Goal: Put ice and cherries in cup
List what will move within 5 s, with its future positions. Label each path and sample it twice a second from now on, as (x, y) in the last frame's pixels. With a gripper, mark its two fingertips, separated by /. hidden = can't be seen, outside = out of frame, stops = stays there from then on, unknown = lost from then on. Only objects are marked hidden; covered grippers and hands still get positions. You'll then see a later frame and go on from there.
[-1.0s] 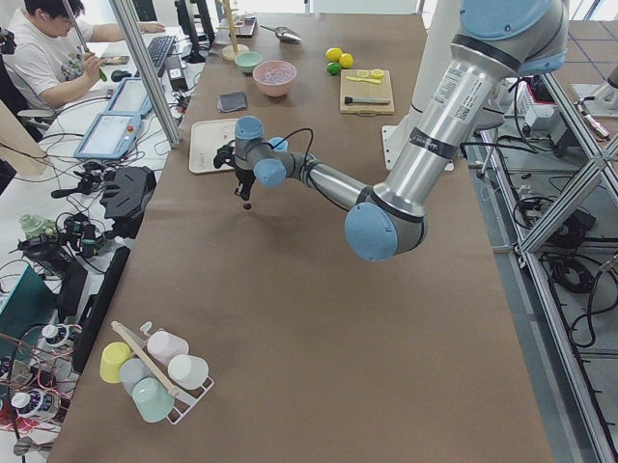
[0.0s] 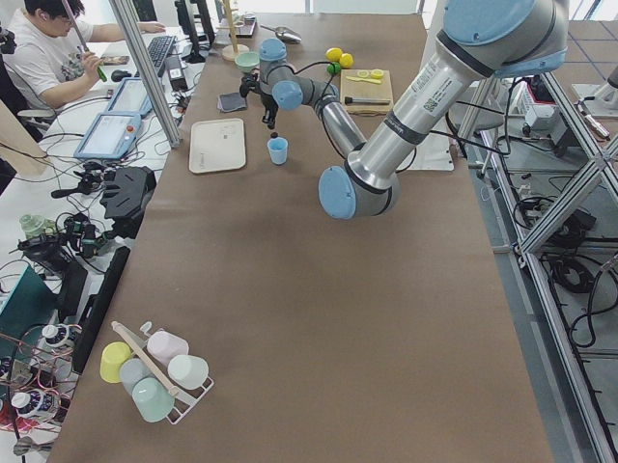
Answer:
robot's left gripper: (270, 129)/(271, 126) (274, 134)/(275, 131) (271, 141)/(277, 128) (230, 190)/(242, 172) (223, 295)/(239, 265) (248, 338)/(262, 303) (232, 333)/(247, 298) (231, 338)/(247, 304) (225, 326)/(239, 292) (222, 319)/(236, 285) (230, 325)/(244, 291)

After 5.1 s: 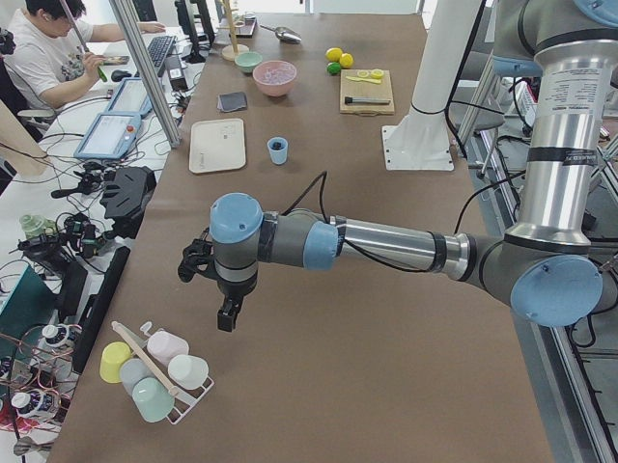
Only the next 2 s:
robot's left gripper: (230, 326)/(244, 292) (224, 329)/(240, 296) (219, 328)/(237, 295) (206, 321)/(224, 289) (212, 322)/(228, 291)

